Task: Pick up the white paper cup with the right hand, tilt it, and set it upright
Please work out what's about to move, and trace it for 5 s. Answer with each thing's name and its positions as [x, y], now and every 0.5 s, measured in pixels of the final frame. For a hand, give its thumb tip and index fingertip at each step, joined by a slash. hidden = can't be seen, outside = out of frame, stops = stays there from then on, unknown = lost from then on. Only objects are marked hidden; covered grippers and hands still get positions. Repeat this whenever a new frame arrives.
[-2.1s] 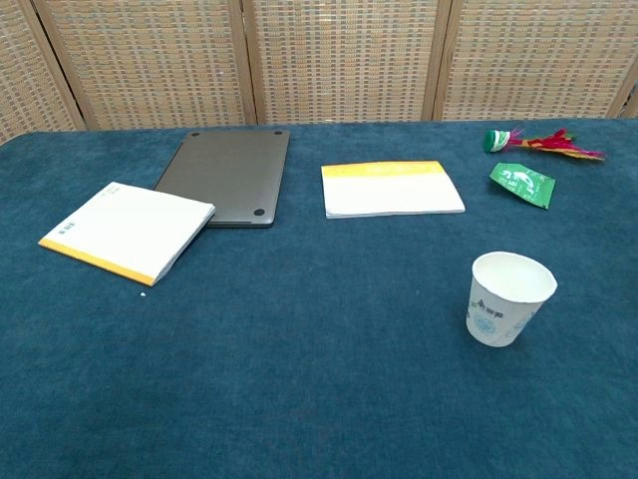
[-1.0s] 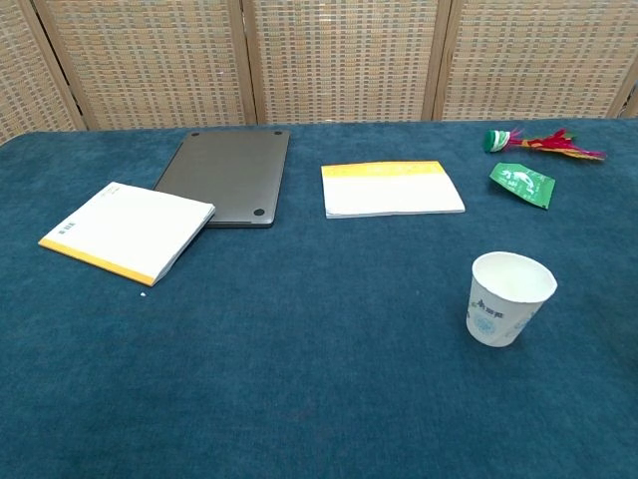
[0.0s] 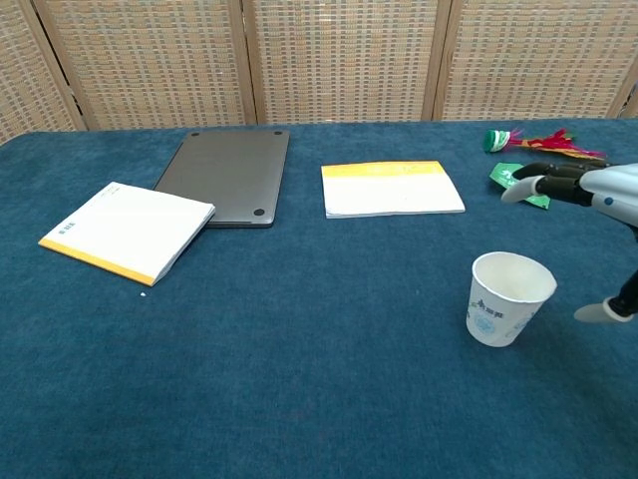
white paper cup: [507, 298] [508, 299] [509, 298] [495, 276] [488, 256] [511, 255] [521, 247] [518, 244] [521, 246] [524, 246] [515, 236]
right robot hand: [576, 315]/[503, 199] [551, 319]/[494, 235] [532, 327]/[492, 259] [510, 299]/[484, 236] [500, 276]/[483, 219] [526, 277]/[503, 221] [554, 272]/[517, 204] [546, 271]/[510, 204] [528, 276]/[499, 222] [521, 278]/[502, 231] [509, 265]/[495, 217]

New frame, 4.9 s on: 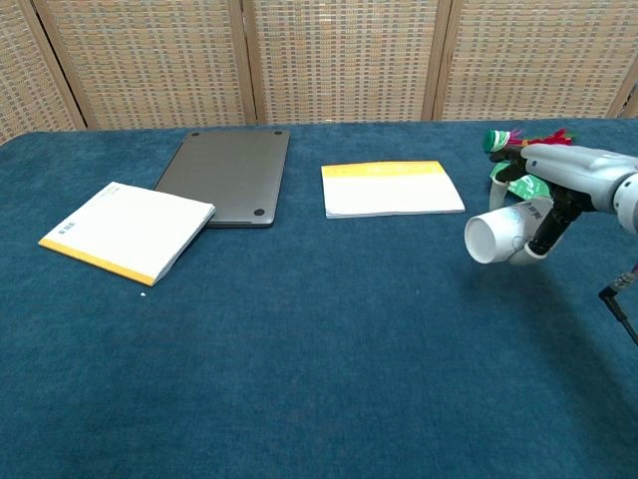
white paper cup: [514, 230] [515, 260] [521, 259] [518, 261] [509, 255] [517, 252] [522, 247] [519, 244] [530, 250] [543, 255] [548, 256]
right robot hand: [509, 260]/[494, 213] [506, 284]/[495, 237] [512, 282]/[501, 236] [509, 282]/[500, 237] [497, 274]/[493, 230] [504, 270]/[503, 228] [507, 263]/[509, 222] [503, 258]/[508, 219] [518, 263]/[524, 222] [543, 266]/[549, 220] [590, 256]/[581, 190]

